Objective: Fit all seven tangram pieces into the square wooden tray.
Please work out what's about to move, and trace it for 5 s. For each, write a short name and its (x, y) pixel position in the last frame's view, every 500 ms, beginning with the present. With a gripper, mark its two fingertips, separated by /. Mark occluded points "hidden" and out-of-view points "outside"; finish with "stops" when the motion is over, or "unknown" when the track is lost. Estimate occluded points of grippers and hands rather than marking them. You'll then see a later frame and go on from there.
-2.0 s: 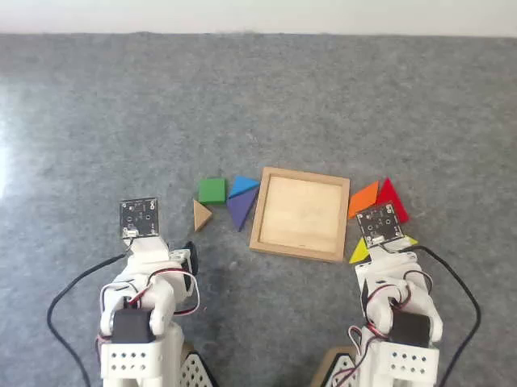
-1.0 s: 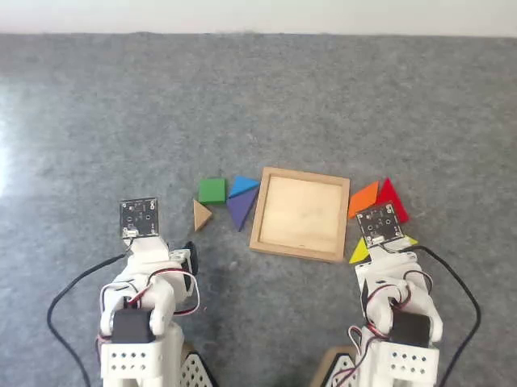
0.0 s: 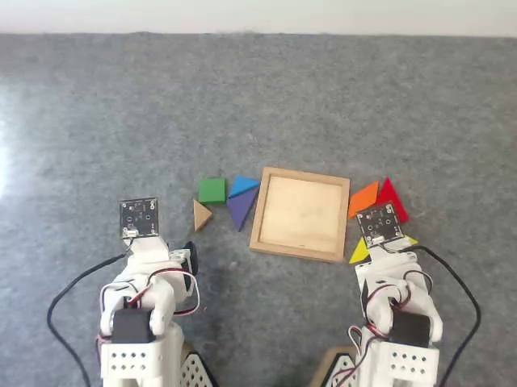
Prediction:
large yellow triangle: (380, 242) (380, 242) (380, 242) (380, 242) (380, 242) (380, 242) (380, 242) (380, 242) (380, 242) (384, 240) (400, 229)
large red triangle: (388, 210) (388, 210) (388, 210) (388, 210) (388, 210) (388, 210) hidden hidden hidden hidden (392, 200)
right gripper: (372, 265)/(382, 263) (372, 265)/(382, 263) (372, 265)/(382, 263) (372, 265)/(382, 263) (372, 265)/(382, 263) (374, 266)/(384, 264) (376, 239)/(385, 238) (377, 221)/(386, 220) (375, 234)/(384, 235) (378, 239)/(387, 242) (395, 229)/(404, 232)

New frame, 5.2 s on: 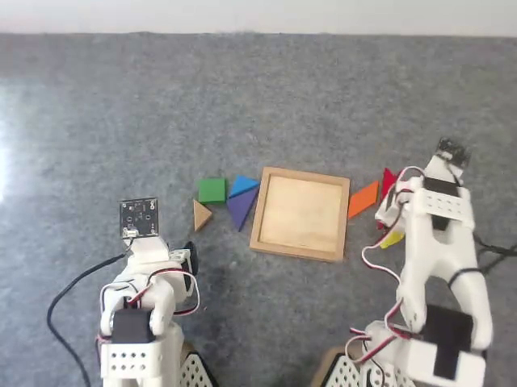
large yellow triangle: (406, 225) (406, 225) (405, 225) (405, 224) (407, 222) (423, 216) (468, 225) (481, 245) (453, 259) (441, 268) (441, 268)
large red triangle: (392, 200) (392, 200) (392, 200) (392, 199) (396, 196) (399, 195) stops
right gripper: (402, 225)/(411, 228) (410, 213)/(418, 216) (404, 213)/(416, 220) (398, 212)/(415, 224) (397, 209)/(420, 229) (412, 207)/(433, 225) (457, 218)/(479, 234) (469, 246)/(495, 253) (452, 275)/(483, 267) (452, 278)/(487, 270) (409, 262)/(447, 258)

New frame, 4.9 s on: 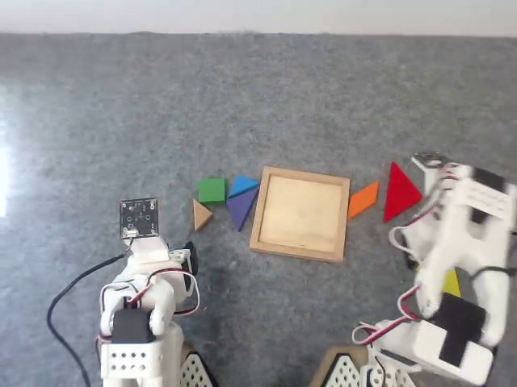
large yellow triangle: (441, 268) (441, 268) (441, 268) (441, 268) (441, 268) (441, 268) (441, 268) (441, 268) (433, 261) (393, 230) (325, 216)
right gripper: (412, 265)/(448, 259) (404, 256)/(445, 258) (412, 261)/(452, 262) (417, 265)/(455, 265) (416, 266)/(455, 265) (414, 267)/(455, 266) (415, 268)/(455, 266) (418, 268)/(455, 267) (412, 263)/(448, 261) (374, 235)/(408, 229) (307, 223)/(340, 213)

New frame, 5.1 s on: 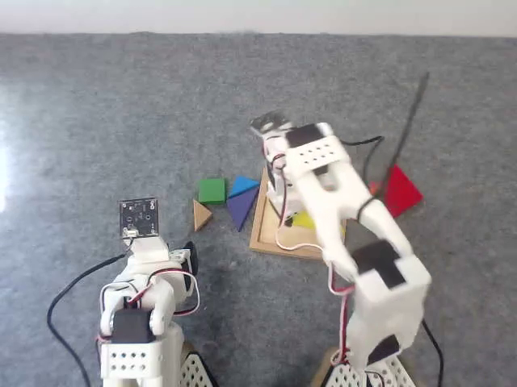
large yellow triangle: (310, 214) (308, 231) (308, 231) (308, 231) (307, 231) (307, 231) (307, 231) (307, 231) (307, 231) (306, 229) (302, 224)
right gripper: (292, 222)/(325, 210) (288, 228)/(318, 216) (292, 223)/(321, 209) (317, 232)/(337, 221) (339, 250)/(353, 244) (340, 249)/(350, 244) (338, 244)/(348, 239) (336, 240)/(346, 235) (333, 243)/(343, 238) (330, 250)/(338, 245) (330, 236)/(338, 232)

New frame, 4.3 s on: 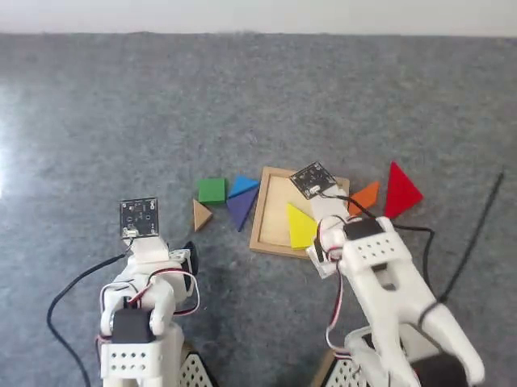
large yellow triangle: (307, 231) (304, 226) (300, 221) (299, 218) hidden (304, 189) stops
large red triangle: (400, 193) (400, 193) (400, 193) (400, 193) (400, 193) (400, 193) (400, 193) (402, 193) (407, 191) (412, 190) (419, 186)
right gripper: (330, 255)/(338, 250) (330, 242)/(338, 237) (330, 229)/(338, 224) (315, 234)/(323, 229) (303, 232)/(311, 226) (302, 212)/(310, 207) (337, 201)/(347, 198) (388, 197)/(403, 196) (392, 199)/(415, 199) (397, 202)/(428, 202) (410, 209)/(439, 208)

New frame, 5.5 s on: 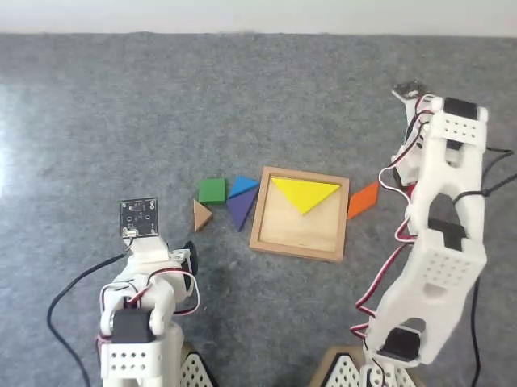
large red triangle: (419, 194) (418, 197) (418, 198) (418, 202) (418, 206) stops
right gripper: (403, 192)/(435, 183) (398, 193)/(435, 185) (397, 193)/(435, 185) (401, 192)/(435, 190) (406, 192)/(435, 196) (405, 194)/(435, 205) (401, 196)/(436, 214) (398, 198)/(437, 224) (406, 202)/(439, 219) (403, 203)/(435, 218) (403, 204)/(433, 217)

